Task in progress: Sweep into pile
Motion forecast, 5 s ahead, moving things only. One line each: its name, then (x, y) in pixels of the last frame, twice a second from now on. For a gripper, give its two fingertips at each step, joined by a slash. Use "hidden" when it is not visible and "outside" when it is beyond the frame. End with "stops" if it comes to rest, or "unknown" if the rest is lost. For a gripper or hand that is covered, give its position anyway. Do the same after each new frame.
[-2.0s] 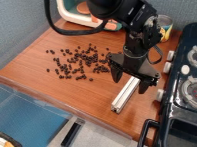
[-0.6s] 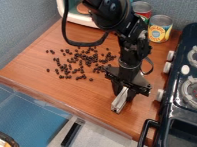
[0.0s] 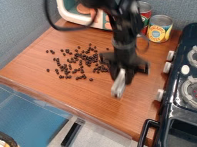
silver metal bar: (123, 75) (99, 50) (72, 59) (45, 68) (41, 76) (43, 78) (46, 73) (48, 72) (65, 69) (73, 69) (82, 69)
black beans: (83, 62) (83, 62) (83, 62) (83, 62) (83, 62) (83, 62) (83, 62) (83, 62) (85, 62) (89, 62) (93, 61)
black robot gripper: (115, 80)/(128, 84) (91, 58)/(106, 58) (67, 67)/(80, 65) (42, 77)/(54, 71) (38, 84)/(50, 78) (40, 85)/(51, 80) (42, 80)/(54, 76) (43, 78)/(55, 75) (60, 75)/(72, 73) (68, 75)/(80, 73) (76, 74)/(88, 73)

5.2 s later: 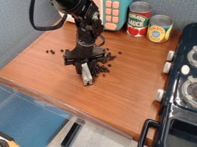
silver metal bar: (85, 69) (96, 73) (96, 64) (67, 49) (39, 52) (29, 67) (32, 62) (35, 57) (35, 56) (47, 55) (63, 54)
black beans: (94, 61) (100, 62) (104, 62) stops
black robot gripper: (79, 74)/(91, 72) (90, 78)/(102, 76) (91, 71)/(104, 68) (63, 57)/(76, 53) (35, 60)/(48, 56) (24, 74)/(37, 72) (26, 68)/(38, 68) (28, 62)/(40, 63) (28, 61)/(41, 63) (40, 60)/(52, 61) (56, 57)/(68, 60)

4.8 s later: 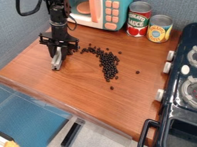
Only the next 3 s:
silver metal bar: (59, 54) (68, 54) (75, 54) (86, 58) (95, 63) (90, 61) (77, 53)
black beans: (105, 62) (105, 62) (106, 62) (109, 62) (111, 63) stops
black robot gripper: (52, 58)/(64, 60) (62, 57)/(73, 60) (69, 57)/(80, 60) (80, 62)/(91, 65) (88, 67)/(100, 69) (84, 66)/(96, 68) (71, 59)/(84, 60)

